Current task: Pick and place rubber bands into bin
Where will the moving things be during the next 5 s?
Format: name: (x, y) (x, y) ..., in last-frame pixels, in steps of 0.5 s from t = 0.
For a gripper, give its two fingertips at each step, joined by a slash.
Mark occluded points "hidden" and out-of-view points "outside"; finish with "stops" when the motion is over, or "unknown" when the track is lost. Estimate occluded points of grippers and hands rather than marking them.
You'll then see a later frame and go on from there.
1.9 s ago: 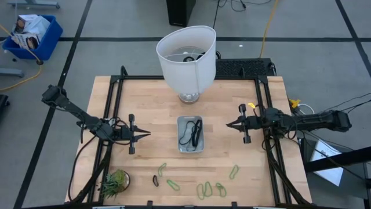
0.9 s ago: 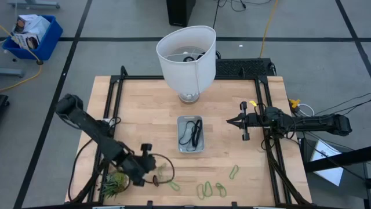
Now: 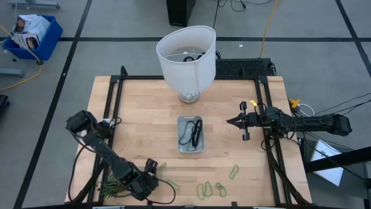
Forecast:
robot's left gripper: (156, 174)/(151, 185) (157, 178)/(152, 184) (154, 180)/(154, 180) (164, 147)/(164, 148) (173, 131)/(173, 131) (190, 140)/(190, 141) (193, 134)/(192, 139) (180, 131)/(180, 133) (165, 131)/(165, 131) (164, 132)/(164, 132) (164, 133)/(164, 134)
robot's right gripper: (227, 121)/(227, 121) (227, 121)/(227, 121) (227, 121)/(227, 121) (227, 121)/(227, 121) (227, 121)/(227, 121) (227, 121)/(227, 121) (227, 121)/(227, 121) (227, 121)/(227, 121) (227, 121)/(227, 121) (227, 122)/(227, 122) (224, 131)/(223, 128)

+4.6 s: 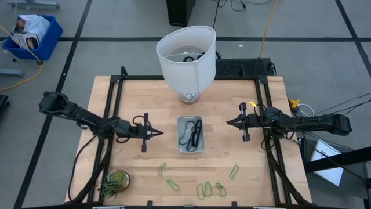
green rubber band: (208, 189) (208, 189) (208, 189) (208, 189) (208, 189) (208, 189) (207, 189) (209, 162) (221, 140) (212, 136) (196, 136)
robot's right gripper: (227, 122)/(227, 122) (221, 133)/(221, 129) (214, 160)/(211, 153) (205, 180)/(202, 171) (207, 190)/(204, 183) (205, 189)/(203, 182) (207, 184)/(206, 183) (211, 157)/(211, 157) (221, 135)/(221, 135) (212, 130)/(212, 130) (194, 130)/(194, 130)

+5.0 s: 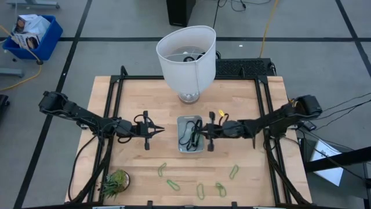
green rubber band: (196, 136) (192, 134) (188, 129) stops
robot's left gripper: (165, 128)/(165, 130) (165, 128)/(165, 130) (164, 129)/(165, 130) (164, 129)/(165, 130) (164, 129)/(164, 130) (163, 135)/(163, 137) (161, 155)/(161, 156) (159, 158)/(161, 169) (162, 159)/(163, 169) (164, 164)/(164, 164) (163, 154)/(163, 154)
robot's right gripper: (194, 130)/(194, 130) (193, 131)/(194, 127) (195, 139)/(195, 132) (211, 130)/(211, 130) (224, 125)/(224, 124) stops

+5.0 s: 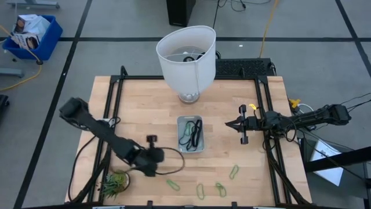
green rubber band: hidden (151, 143) (163, 136) (186, 134) (187, 135) stops
robot's left gripper: (163, 154)/(163, 154) (154, 138)/(154, 138) (166, 133)/(166, 133) (186, 134)/(186, 134) (189, 133)/(190, 137) (189, 131)/(189, 142) (190, 127)/(190, 139) (190, 127)/(190, 139) (187, 126)/(187, 136) (171, 124)/(171, 124) (157, 127)/(157, 127)

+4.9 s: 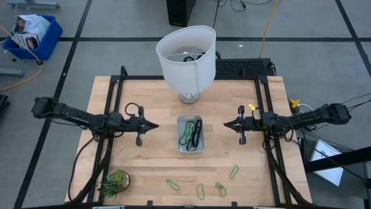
green rubber band: (221, 190) (221, 190) (221, 190) hidden hidden hidden hidden hidden hidden hidden (216, 132)
robot's right gripper: (224, 125)/(224, 125) (224, 124)/(224, 124) (220, 130)/(220, 129) (217, 161)/(217, 160) (220, 185)/(220, 183) (219, 192)/(217, 183) (218, 191)/(217, 184) (218, 185)/(218, 184) (216, 149)/(216, 149) (224, 135)/(224, 135) (218, 129)/(218, 129)

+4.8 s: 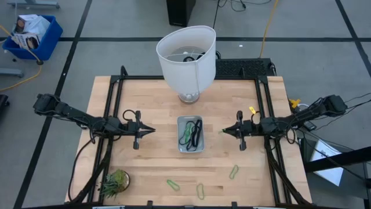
green rubber band: (222, 132) (208, 133) (194, 135) (190, 137) stops
robot's right gripper: (222, 130)/(222, 130) (204, 133)/(204, 133) (191, 135)/(191, 135) (192, 138)/(192, 131) (192, 141)/(192, 131) (204, 142)/(203, 135) (215, 152)/(215, 151) (227, 176)/(227, 176) (235, 178)/(233, 170) (234, 173)/(233, 169) (231, 171)/(231, 171)

